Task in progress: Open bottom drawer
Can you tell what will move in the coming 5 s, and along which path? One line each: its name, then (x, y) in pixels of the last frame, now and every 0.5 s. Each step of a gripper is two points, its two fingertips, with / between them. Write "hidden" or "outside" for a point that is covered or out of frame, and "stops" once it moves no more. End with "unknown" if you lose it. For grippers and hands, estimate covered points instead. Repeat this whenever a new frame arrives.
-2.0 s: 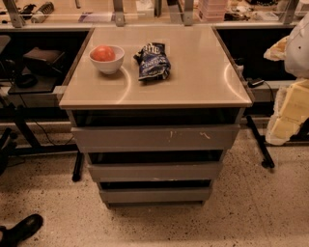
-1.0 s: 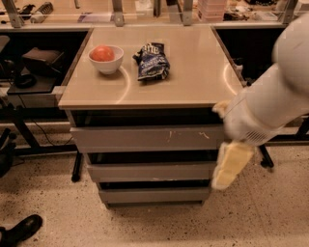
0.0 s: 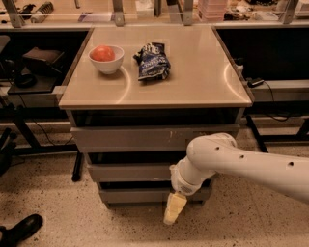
robot gripper: (170, 167)/(168, 222) (172, 168)/(168, 224) (179, 172)/(171, 223) (185, 176)/(174, 222) (185, 178)/(171, 220) (185, 181)/(169, 219) (184, 183)/(167, 219) (183, 183)/(165, 216) (182, 181)/(164, 208) (182, 179)/(164, 203) (180, 179)/(163, 204)

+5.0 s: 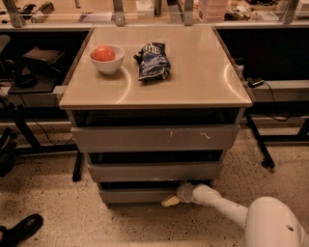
grey drawer: (155, 192) (155, 193) (155, 193) (155, 194) (155, 195) (156, 194) (156, 194) (156, 196) (156, 198) stops
robot gripper: (180, 179)/(163, 204) (178, 182)/(165, 198) (176, 183)/(165, 196) (173, 186)/(165, 197) (171, 188)/(165, 199) (170, 188)/(165, 198) (169, 188)/(165, 197) (170, 192)/(165, 202) (170, 196)/(166, 206) (172, 197)/(168, 207) (174, 199)/(170, 208)

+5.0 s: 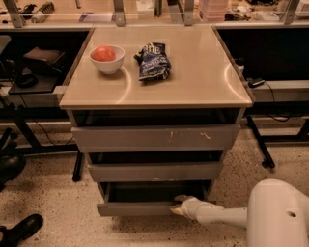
grey drawer: (156, 199) (156, 200) (156, 201) (156, 203) (156, 204) (157, 205) (157, 207) (157, 208) (158, 209) stops
robot gripper: (174, 199)/(170, 208) (174, 199)/(170, 209) (174, 202)/(169, 211) (175, 205)/(170, 215) (175, 208)/(170, 218) (176, 211)/(170, 221) (176, 215)/(171, 225) (177, 215)/(171, 226) (178, 219)/(172, 229) (177, 220)/(172, 231) (178, 222)/(173, 233)

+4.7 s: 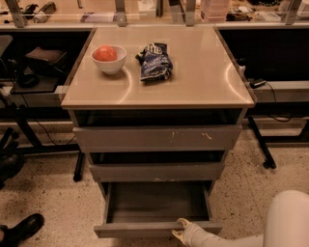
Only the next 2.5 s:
robot gripper: (177, 220)/(172, 231) (178, 222)/(173, 234) (180, 227)/(175, 238) (181, 230)/(174, 241) stops

